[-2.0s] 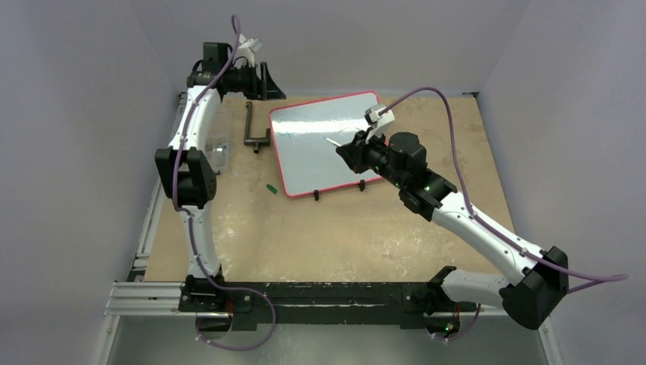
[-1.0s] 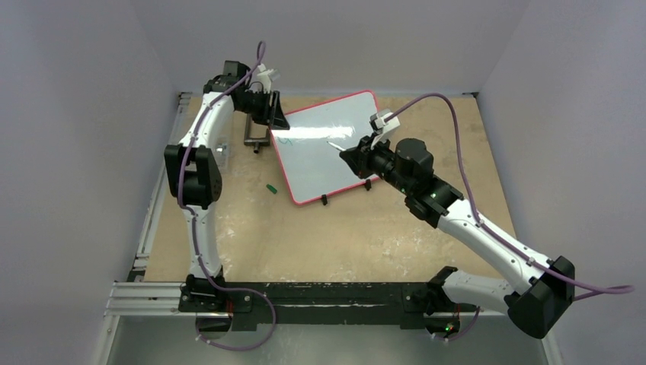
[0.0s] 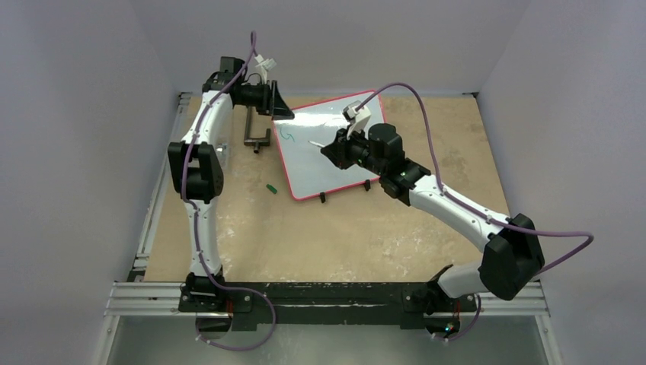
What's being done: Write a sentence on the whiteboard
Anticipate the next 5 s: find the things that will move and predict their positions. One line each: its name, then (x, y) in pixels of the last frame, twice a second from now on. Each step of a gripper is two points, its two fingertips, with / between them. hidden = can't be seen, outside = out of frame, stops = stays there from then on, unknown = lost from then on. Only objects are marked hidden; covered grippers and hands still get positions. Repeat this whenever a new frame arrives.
white marker pen: (322, 146) (320, 147) (320, 147) (319, 147) (317, 146) (315, 145) (311, 143) (309, 142) (311, 138) (309, 137) (310, 145)
robot's right gripper: (323, 148)/(325, 147) (321, 149)/(323, 148) (320, 148)/(322, 146) (321, 150)/(323, 149) (319, 147)/(321, 146) (316, 147)/(318, 146) (311, 146)/(313, 145) (309, 140)/(311, 139) (311, 137)/(313, 136) (309, 138)/(311, 137) (311, 146)/(313, 145)

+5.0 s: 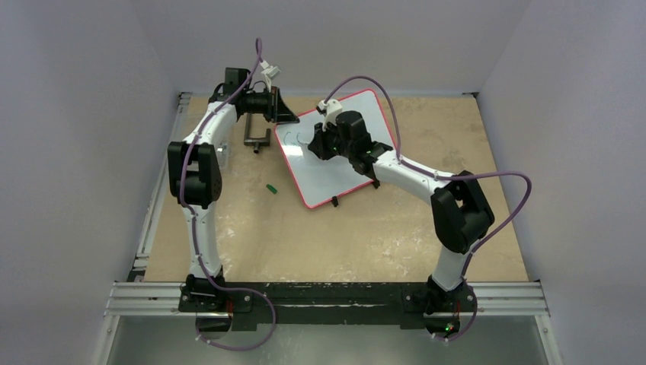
white marker pen: (310, 145) (313, 144) (314, 135) (308, 138) (316, 132) (326, 125) (325, 130) (321, 132) stops
robot's right gripper: (311, 146)/(313, 145) (314, 143)/(316, 142) (315, 135)/(317, 134) (307, 140)/(309, 139) (311, 134)/(313, 134) (330, 125)/(332, 125) (325, 133)/(327, 132) (322, 132)/(324, 131) (318, 137)/(320, 137) (321, 142)/(322, 141) (325, 135)/(327, 135)

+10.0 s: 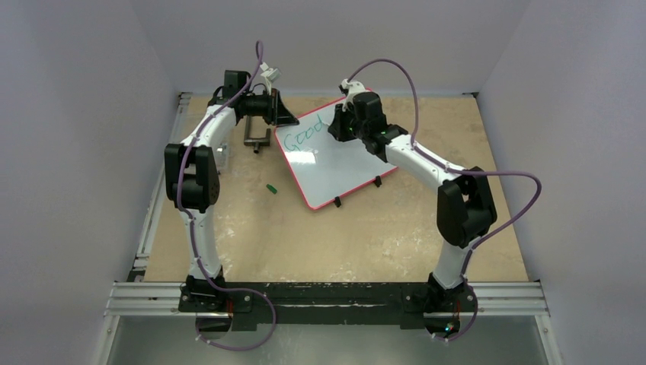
white marker pen: (331, 127) (337, 134) (340, 129) (343, 125) (340, 134) (336, 144) (338, 158) (341, 161) (339, 159) (341, 151) (340, 150)
robot's left gripper: (297, 121)/(298, 122) (297, 121)/(298, 121) (297, 120)/(300, 123) (293, 119)/(303, 126) (278, 90)/(293, 103) (302, 126)/(315, 156) (319, 133)/(326, 161) (331, 155)/(332, 159) (332, 156)/(333, 159) (333, 149)/(334, 152) (333, 149)/(334, 151)
robot's right gripper: (331, 129)/(333, 129) (337, 137)/(339, 137) (341, 128)/(343, 127) (343, 126)/(345, 126) (340, 134)/(342, 133) (338, 144)/(339, 143) (337, 160)/(339, 159) (335, 164)/(337, 163) (329, 160)/(346, 153) (335, 148)/(346, 144) (333, 148)/(339, 146)

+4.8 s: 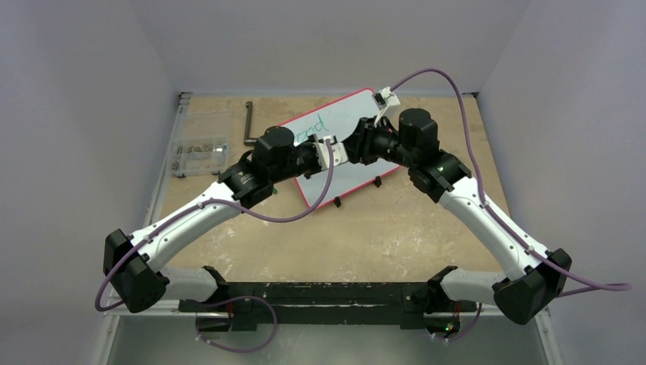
white marker pen: (340, 150) (339, 150) (338, 150) (337, 149) (339, 140) (347, 132) (358, 130) (358, 130) (358, 130) (358, 131) (353, 129)
robot's left gripper: (333, 149)/(334, 152) (333, 148)/(334, 151) (331, 147)/(332, 150) (329, 147)/(330, 150) (305, 124)/(320, 150) (268, 93)/(298, 108) (267, 82)/(288, 88) (281, 79)/(291, 83) (296, 97)/(302, 99) (305, 110)/(311, 112) (305, 115)/(309, 116)
robot's right gripper: (334, 147)/(341, 145) (333, 148)/(337, 147) (332, 148)/(336, 147) (331, 147)/(333, 147) (337, 141)/(339, 140) (349, 126)/(351, 126) (359, 130)/(361, 130) (359, 129)/(361, 129) (359, 129)/(361, 129) (359, 131)/(361, 131) (353, 126)/(355, 126)

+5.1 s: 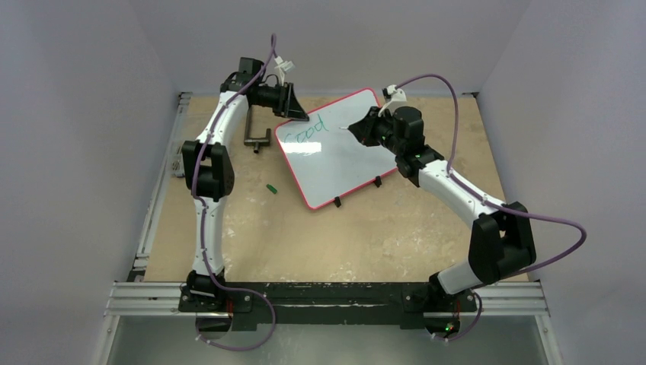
white marker pen: (351, 128) (343, 132) (324, 157) (312, 171) (309, 172) (310, 171) (313, 164) (312, 164) (313, 168) (314, 172) (316, 173)
robot's right gripper: (351, 126)/(353, 126) (343, 130)/(345, 130) (323, 155)/(325, 154) (311, 168)/(312, 167) (308, 170)/(310, 169) (310, 169)/(312, 168) (312, 161)/(314, 160) (310, 162)/(312, 161) (305, 167)/(307, 166) (312, 170)/(314, 169) (315, 165)/(317, 164)

